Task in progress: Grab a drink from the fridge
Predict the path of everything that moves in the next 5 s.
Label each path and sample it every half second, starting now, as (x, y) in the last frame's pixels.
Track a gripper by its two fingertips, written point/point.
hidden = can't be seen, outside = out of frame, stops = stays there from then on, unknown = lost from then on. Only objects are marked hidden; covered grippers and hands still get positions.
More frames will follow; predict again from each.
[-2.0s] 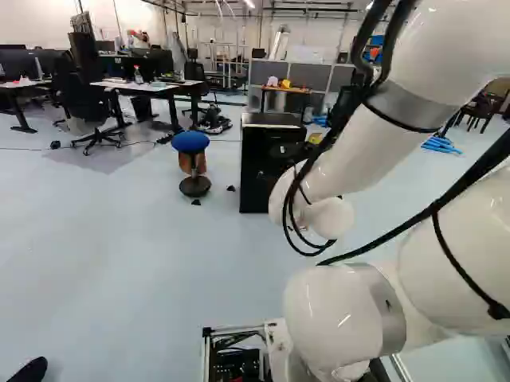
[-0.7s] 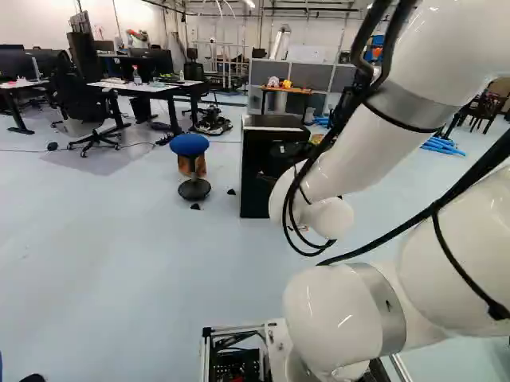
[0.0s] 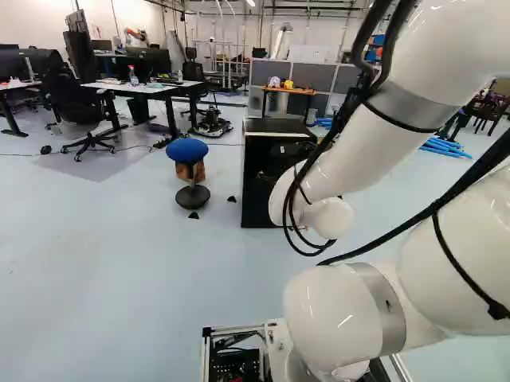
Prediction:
black mini fridge door: (278, 181) (283, 186) (288, 192) (294, 199) (296, 204) (298, 209) (300, 213) (302, 216) stops

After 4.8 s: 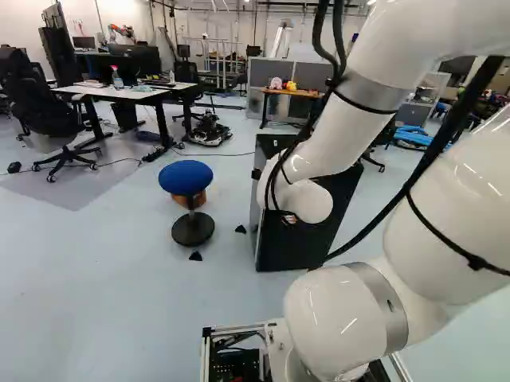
robot's right gripper: (258, 169)/(292, 172) (259, 171)/(292, 176) (263, 172)/(294, 179) (261, 173)/(293, 180) (260, 173)/(291, 179) (259, 172)/(290, 178) (261, 170)/(291, 176) (263, 170)/(293, 176) (264, 169)/(294, 176) (267, 169)/(296, 177) (270, 169)/(299, 178)

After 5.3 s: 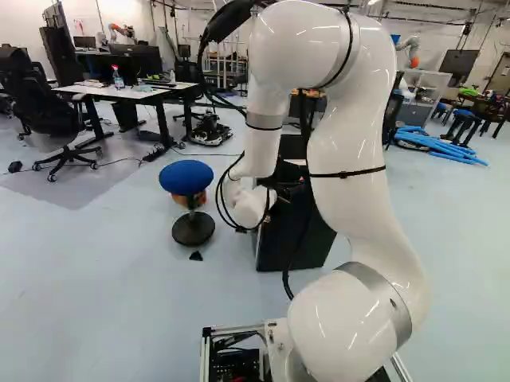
robot's right gripper: (272, 169)/(301, 179) (274, 171)/(303, 181) (272, 175)/(302, 185) (273, 177)/(305, 188) (268, 178)/(299, 187) (262, 174)/(293, 184) (262, 172)/(291, 181) (265, 170)/(294, 181) (267, 170)/(296, 180) (271, 169)/(299, 181) (275, 171)/(304, 183)

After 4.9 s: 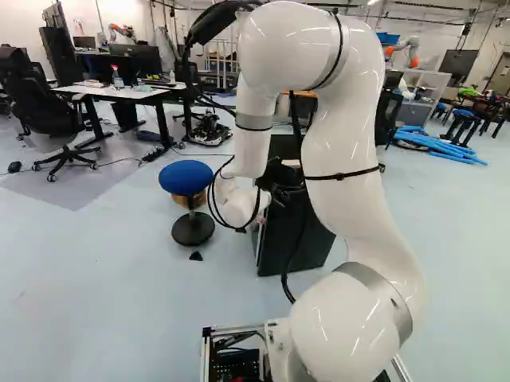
black mini fridge door: (304, 220) (306, 223) (307, 227) (310, 233) (317, 240) (326, 246) (339, 250) (349, 252) (357, 253) (364, 253) (374, 251)
robot's right gripper: (274, 171)/(303, 182) (279, 174)/(308, 187) (285, 179)/(315, 192) (294, 185)/(326, 200) (306, 194)/(340, 211) (322, 204)/(359, 225) (345, 210)/(378, 240) (363, 215)/(388, 251) (376, 220)/(389, 258) (390, 223)/(392, 259) (408, 222)/(402, 256)

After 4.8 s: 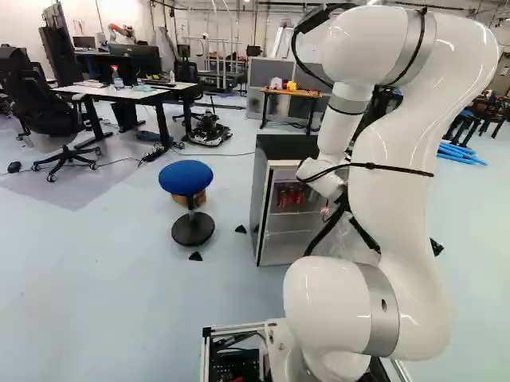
black mini fridge door: (370, 251) (379, 249) (384, 247) (389, 245) stops
robot's right gripper: (401, 223)/(398, 257) (419, 222)/(409, 254) (439, 220)/(426, 251) (443, 214)/(434, 246) (442, 209)/(445, 244) (434, 203)/(451, 239) (419, 197)/(447, 232) (399, 192)/(434, 222) (375, 188)/(413, 213) (344, 184)/(383, 202) (321, 185)/(358, 195)

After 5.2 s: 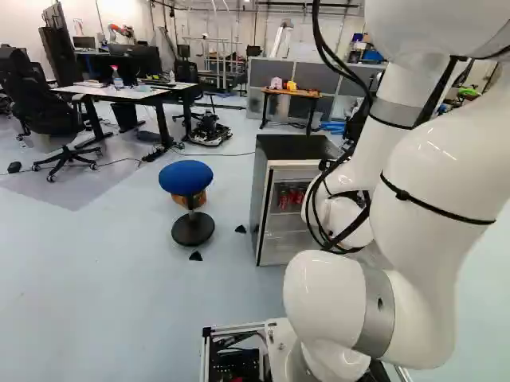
robot's right gripper: (313, 187)/(348, 195) (303, 192)/(336, 198) (293, 194)/(323, 197) (288, 196)/(316, 197) (286, 200)/(312, 201) (281, 206)/(306, 206) (276, 210)/(300, 208) (275, 209)/(298, 206) (275, 207)/(296, 204) (275, 206)/(295, 202) (273, 204)/(292, 199)

